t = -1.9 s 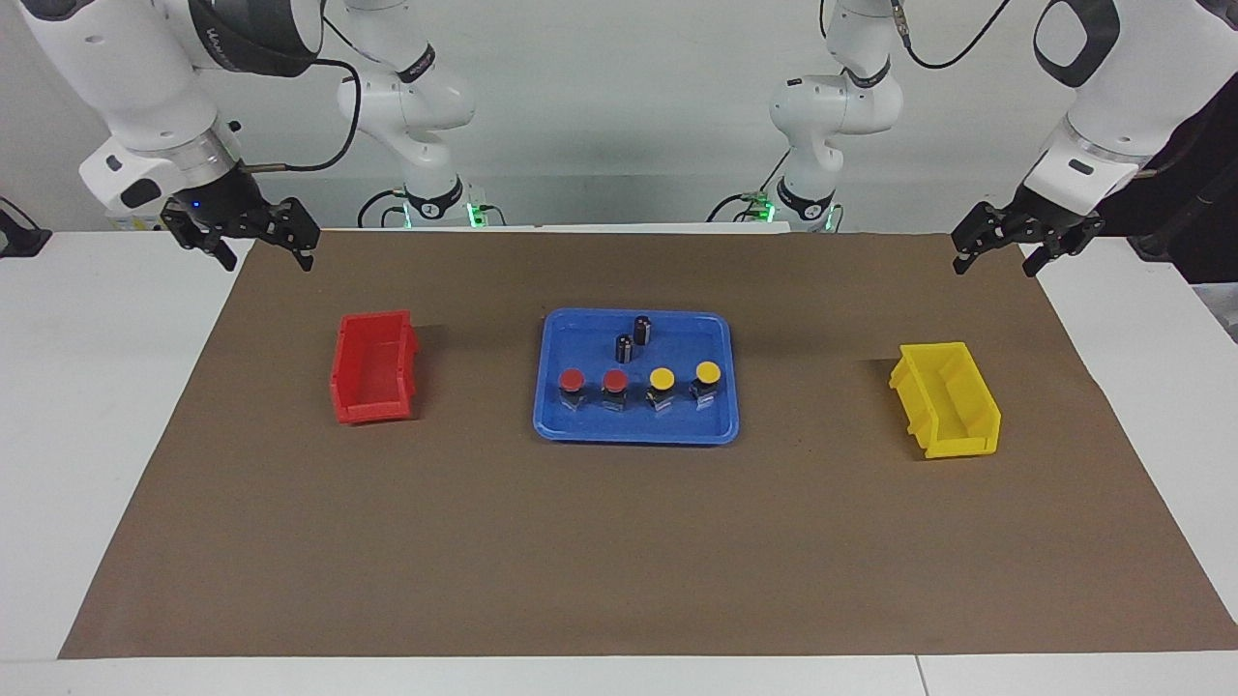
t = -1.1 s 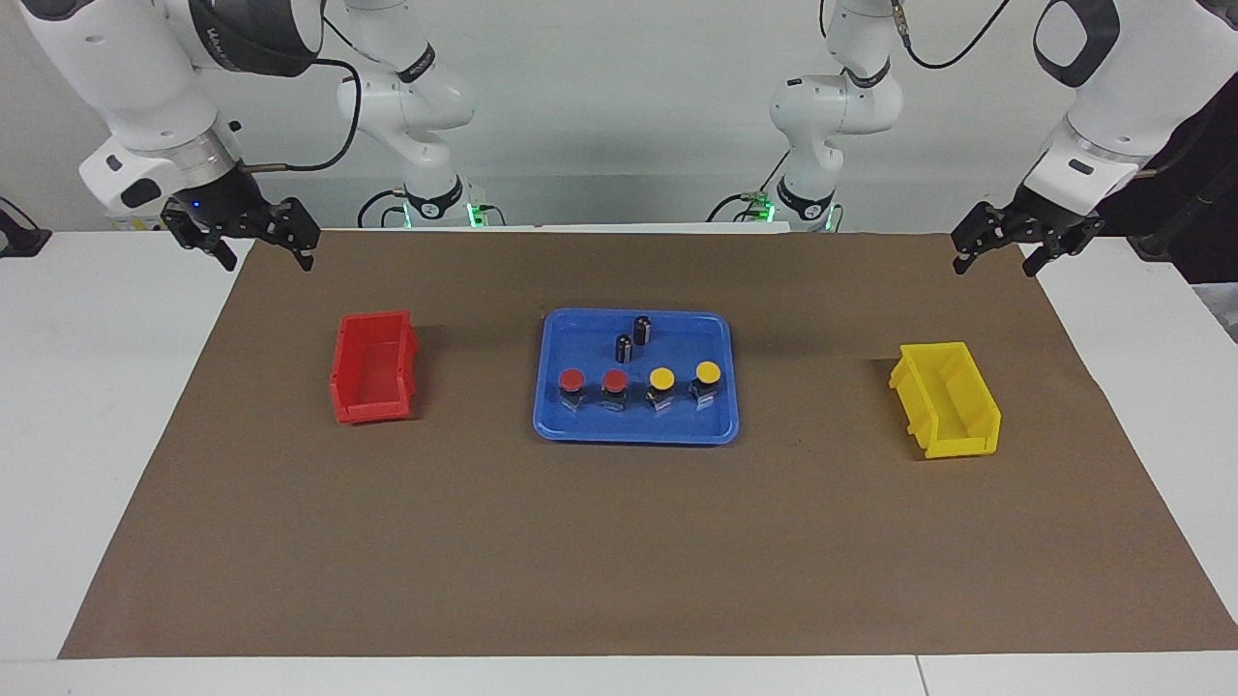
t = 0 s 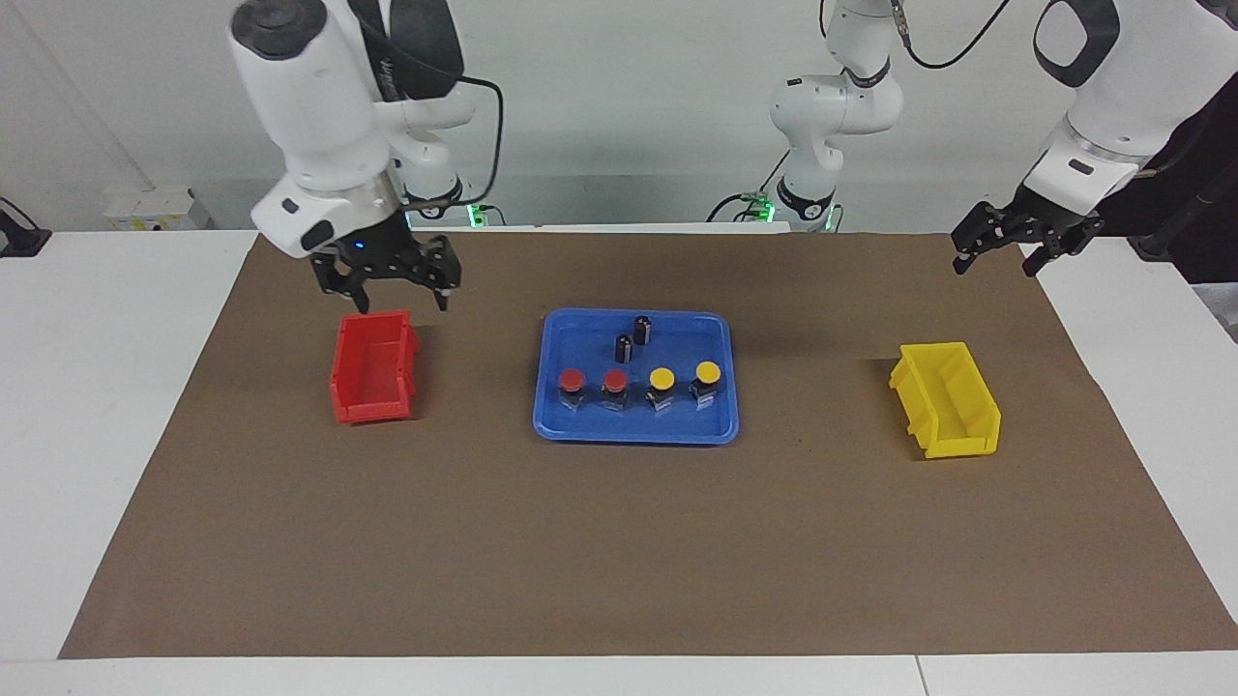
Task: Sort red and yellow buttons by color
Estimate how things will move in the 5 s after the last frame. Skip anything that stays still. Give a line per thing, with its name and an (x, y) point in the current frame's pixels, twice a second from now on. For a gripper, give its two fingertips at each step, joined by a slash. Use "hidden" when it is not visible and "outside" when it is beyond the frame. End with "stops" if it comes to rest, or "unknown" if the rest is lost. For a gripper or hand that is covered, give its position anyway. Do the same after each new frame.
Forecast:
red button: (573, 389) (573, 389) (573, 389) (573, 389) (573, 389) (505, 364) (384, 329) (367, 335) (368, 342) (376, 346) (381, 348)
yellow button: (706, 383) (706, 383) (706, 383) (706, 383) (706, 383) (706, 383) (706, 383) (706, 383) (706, 383) (724, 370) (845, 349)
robot's left gripper: (962, 270)/(1027, 271) (957, 266)/(1021, 268) (956, 262)/(1020, 263) (958, 262)/(1022, 263) (959, 262)/(1023, 263) (895, 291)/(957, 288) (721, 359)/(767, 353) (693, 371)/(734, 366) (688, 378)/(725, 373) (699, 374)/(721, 370) (863, 341)/(887, 335)
robot's right gripper: (370, 311)/(443, 309) (550, 381)/(609, 378) (550, 395)/(599, 392) (547, 392)/(591, 389) (552, 390)/(587, 388) (506, 369)/(533, 367) (361, 327)/(388, 323) (358, 334)/(383, 329) (355, 346)/(379, 340) (366, 352)/(389, 346) (362, 354)/(394, 346)

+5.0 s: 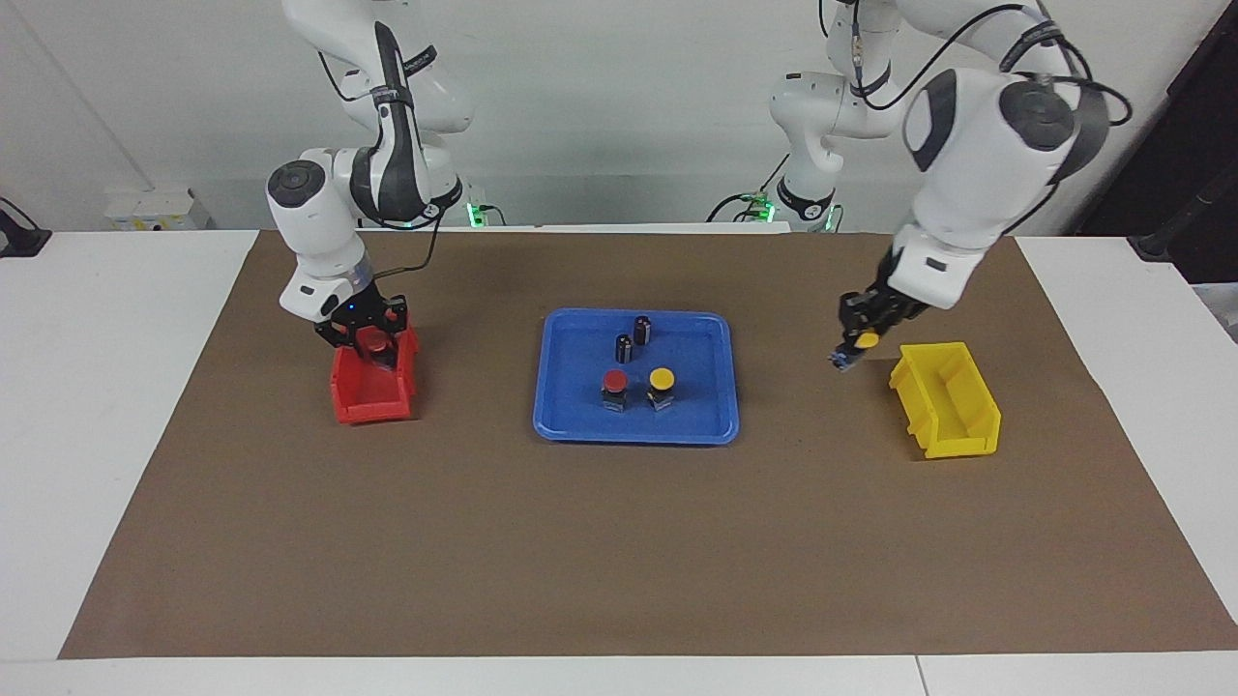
red button: (613, 389) (613, 389) (613, 389) (613, 389) (613, 389) (612, 389) (596, 385) (447, 360) (364, 362) (365, 373) (374, 378)
yellow button: (857, 348) (987, 354) (953, 372) (945, 378) stops
robot's left gripper: (881, 340)/(906, 334) (985, 348)/(1009, 345) (949, 366)/(972, 363) (937, 378)/(959, 376) (936, 379)/(958, 377) (944, 374)/(978, 371) (947, 323)/(1008, 325) (953, 261)/(1021, 265) (829, 341)/(890, 338) (672, 376)/(727, 373) (644, 382)/(694, 377)
robot's right gripper: (361, 353)/(393, 345) (394, 338)/(435, 331) (581, 381)/(621, 378) (590, 397)/(628, 395) (595, 391)/(632, 389) (594, 390)/(627, 388) (590, 387)/(614, 386) (412, 351)/(441, 348) (336, 368)/(363, 363) (352, 376)/(377, 371) (363, 384)/(387, 380)

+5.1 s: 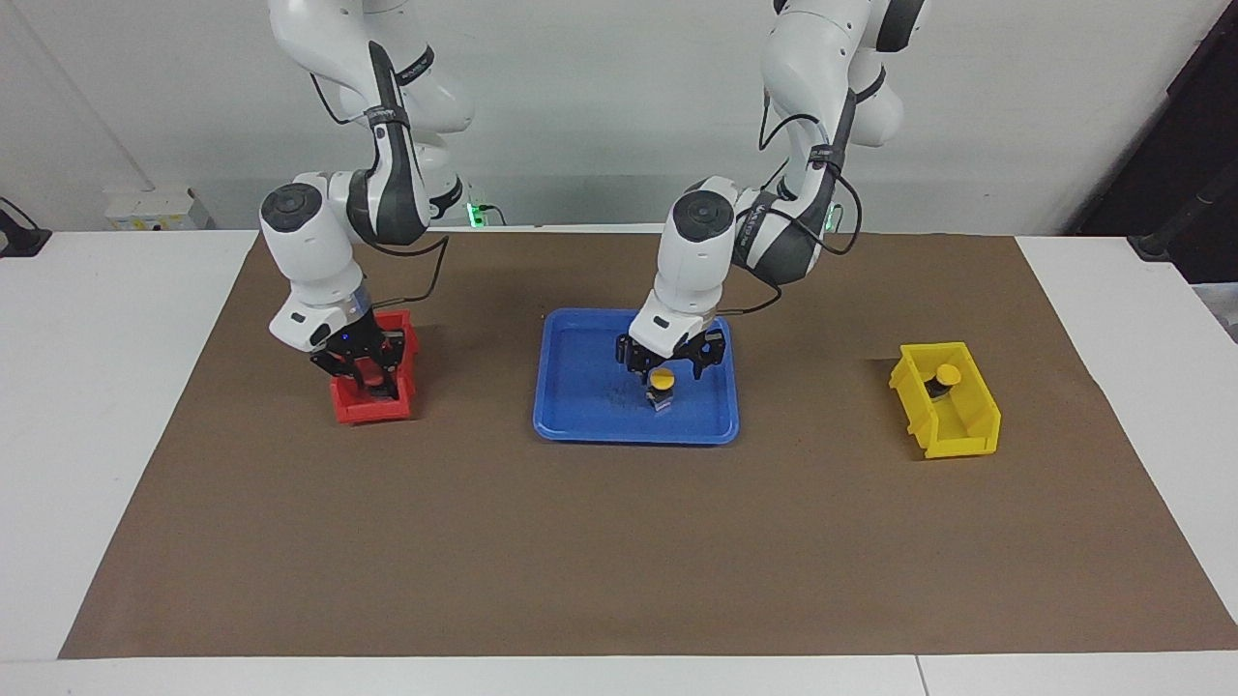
yellow button: (662, 389) (662, 389) (665, 390) (820, 394) (940, 392) (954, 401) (961, 410) stops
robot's left gripper: (643, 383)/(690, 379) (643, 390)/(677, 387) (655, 394)/(677, 391) (825, 394)/(850, 390) (932, 391)/(957, 391) (955, 398)/(981, 402) (958, 406)/(983, 410) (949, 413)/(973, 417) (945, 412)/(977, 417) (950, 405)/(995, 412) (949, 360)/(1012, 368)
robot's right gripper: (363, 385)/(387, 380) (346, 373)/(388, 365) (287, 307)/(354, 297) (257, 259)/(328, 255) stops

